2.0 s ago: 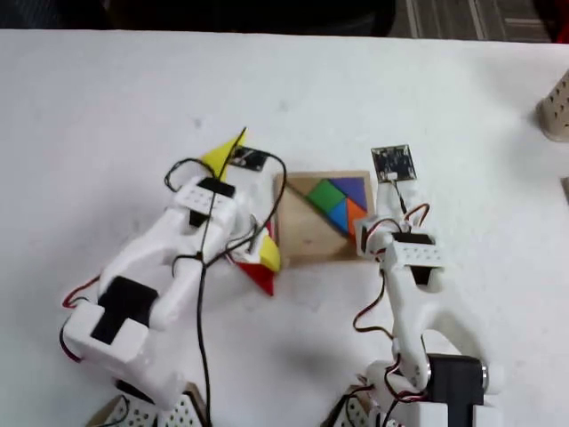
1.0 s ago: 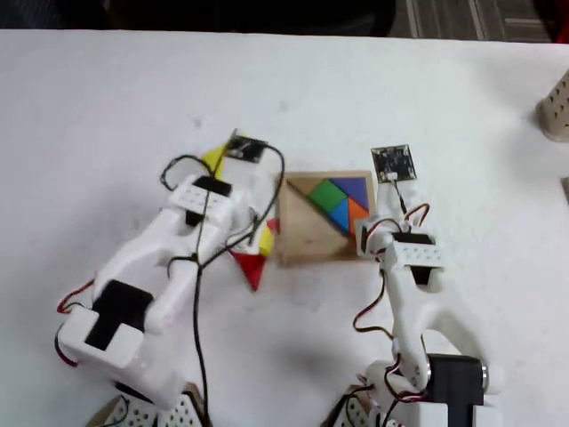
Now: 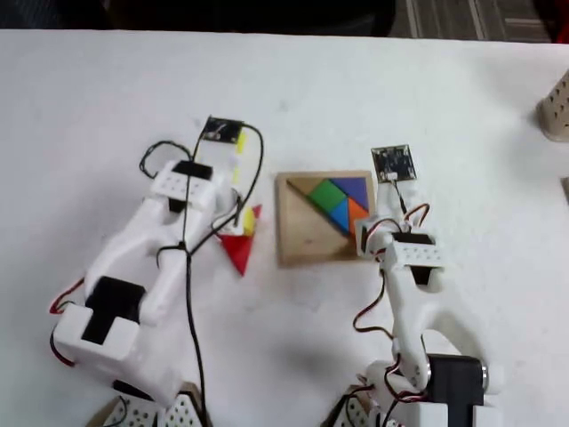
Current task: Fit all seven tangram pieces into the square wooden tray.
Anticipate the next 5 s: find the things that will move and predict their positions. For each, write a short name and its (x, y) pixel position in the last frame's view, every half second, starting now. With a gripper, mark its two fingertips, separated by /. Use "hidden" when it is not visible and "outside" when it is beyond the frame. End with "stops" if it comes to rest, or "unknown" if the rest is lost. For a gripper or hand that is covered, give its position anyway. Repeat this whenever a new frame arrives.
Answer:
large red triangle: (239, 238) (239, 238) (239, 238) (238, 238) (236, 238) (248, 245) (261, 250) (276, 254) (294, 259) (292, 254) (275, 242)
square wooden tray: (326, 218) (326, 218) (326, 218) (326, 218) (326, 218) (327, 217) (329, 217) (333, 216) (340, 216) (347, 215) (352, 215)
green square: (327, 196) (327, 196) (327, 196) (327, 196) (327, 196) (328, 196) (331, 196) (337, 197) (343, 199) (350, 196) (353, 193)
purple triangle: (355, 189) (355, 189) (355, 189) (355, 189) (355, 189) (355, 189) (358, 188) (364, 187) (366, 185) (371, 184) (376, 183)
small blue triangle: (340, 214) (340, 214) (340, 214) (340, 214) (340, 214) (341, 214) (343, 215) (349, 218) (350, 221) stops
orange parallelogram: (358, 222) (358, 222) (358, 222) (358, 222) (358, 222) (359, 222) (361, 221) (367, 220) stops
small brown triangle: (306, 185) (306, 185) (306, 185) (306, 185) (306, 185) (306, 185) (309, 186) (316, 187) hidden (331, 186) (331, 185)
left gripper: (225, 226)/(250, 235) (223, 224)/(248, 232) (219, 227)/(259, 236) (219, 230)/(260, 243) (220, 230)/(249, 240) (235, 235)/(259, 249) (251, 240)/(271, 256) (270, 245)/(286, 263) (290, 249)/(304, 265) (290, 241)/(305, 252) (277, 230)/(292, 241)

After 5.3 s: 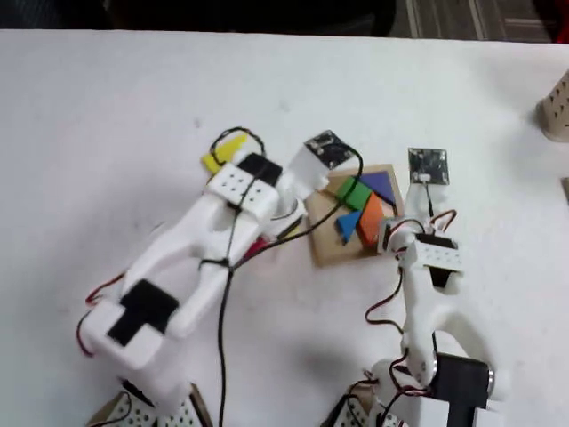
large red triangle: (263, 234) hidden hidden (335, 239) (336, 238) (337, 238) (334, 239) (334, 239) (330, 238) (330, 238) (338, 242)
orange parallelogram: (371, 220) (371, 222) (371, 222) (371, 221) (372, 220) (372, 220) (369, 221) (369, 221) hidden (370, 231) (373, 227)
left gripper: (267, 224)/(284, 237) (267, 215)/(284, 228) (309, 219)/(326, 233) (322, 232)/(354, 260) (300, 217)/(348, 244) (252, 196)/(299, 209) (232, 188)/(280, 194) (252, 199)/(274, 204) (271, 216)/(289, 221) (292, 226)/(308, 233) (317, 248)/(332, 254)
right gripper: (397, 237)/(409, 238) (406, 234)/(419, 236) (409, 234)/(421, 236) (408, 231)/(421, 233) (406, 231)/(418, 233) (395, 235)/(407, 236) (370, 241)/(382, 241) (368, 241)/(380, 241) (355, 226)/(367, 225) (375, 213)/(388, 213) (385, 224)/(397, 226)

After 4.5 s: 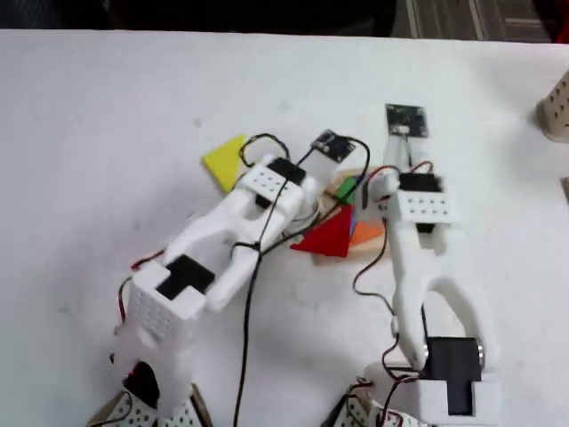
large red triangle: (330, 238) (338, 242) (338, 242) (338, 242) (338, 242) (338, 242) (339, 240) stops
small blue triangle: (348, 223) (349, 222) (349, 222) (349, 222) (349, 222) (349, 222) (344, 222) (339, 222) stops
orange parallelogram: (370, 231) (373, 227) (373, 226) (371, 223) (371, 222) (374, 225) hidden hidden hidden (381, 234) (381, 235)
left gripper: (292, 226)/(308, 233) (317, 248)/(332, 254) (297, 233)/(313, 238) (250, 198)/(268, 202) (237, 189)/(255, 193) stops
right gripper: (375, 213)/(388, 213) (385, 224)/(397, 226) (388, 221)/(401, 222) (389, 214)/(402, 216) (371, 213)/(383, 214) (368, 217)/(380, 217) (370, 222)/(383, 223) (373, 228)/(386, 229) (375, 227)/(388, 227) (375, 219)/(387, 219) (373, 222)/(385, 222)

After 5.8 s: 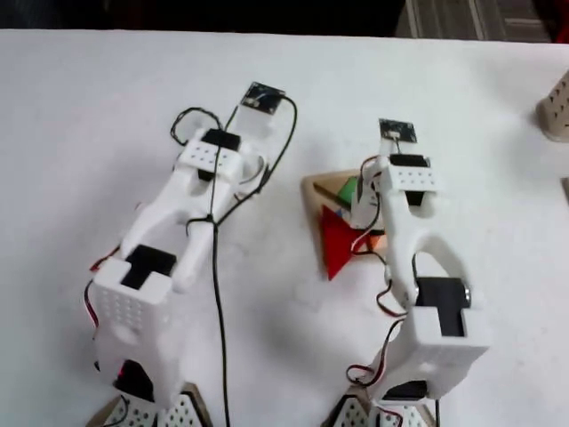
large red triangle: (340, 241) (343, 237) (348, 232) (348, 232) (348, 232) stops
left gripper: (238, 190)/(257, 194) (238, 190)/(257, 194) (238, 190)/(257, 194) (238, 190)/(257, 194) (233, 189)/(251, 193) (218, 186)/(234, 190) stops
right gripper: (370, 227)/(382, 227) (367, 242)/(380, 243) (374, 241)/(387, 242) (373, 232)/(386, 233) (356, 220)/(368, 219) (339, 219)/(351, 217) (340, 225)/(352, 223) (359, 239)/(372, 238) stops

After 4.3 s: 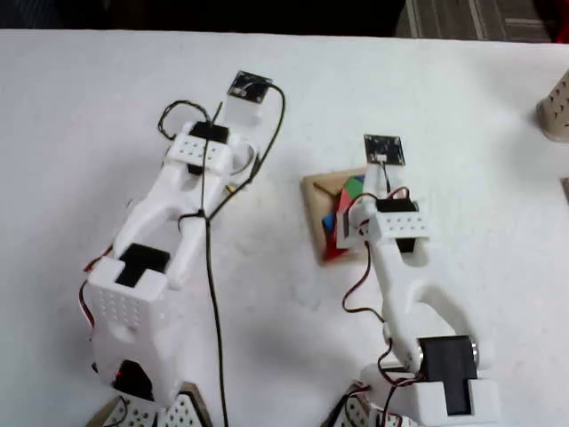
large red triangle: (348, 230) (348, 230) (346, 226) (345, 225) (343, 222) (340, 218) (337, 214) (334, 211) (333, 209) (333, 205) (335, 201)
right gripper: (358, 236)/(371, 235) (359, 247)/(372, 246) (359, 234)/(372, 234) (359, 238)/(371, 237) (357, 242)/(370, 241) (357, 237)/(370, 237) (357, 232)/(370, 232) (354, 219)/(366, 219) (343, 224)/(355, 223) (336, 229)/(349, 227) (337, 225)/(349, 223)

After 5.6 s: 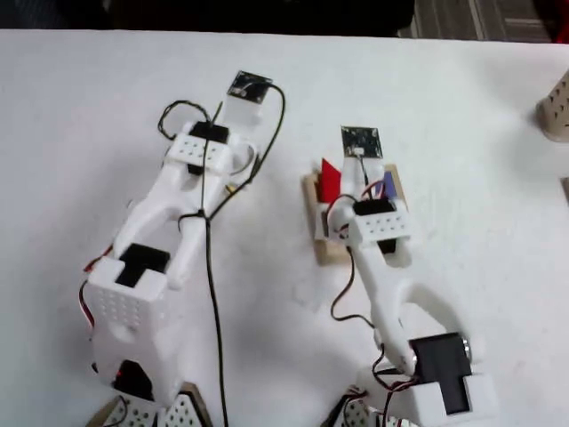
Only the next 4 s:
right gripper: (337, 220)/(349, 218) (336, 218)/(348, 217) (333, 222)/(346, 220) (334, 228)/(347, 225) (339, 236)/(351, 233) (336, 222)/(348, 221) (337, 222)/(349, 221) (338, 225)/(350, 222) (338, 228)/(350, 225)

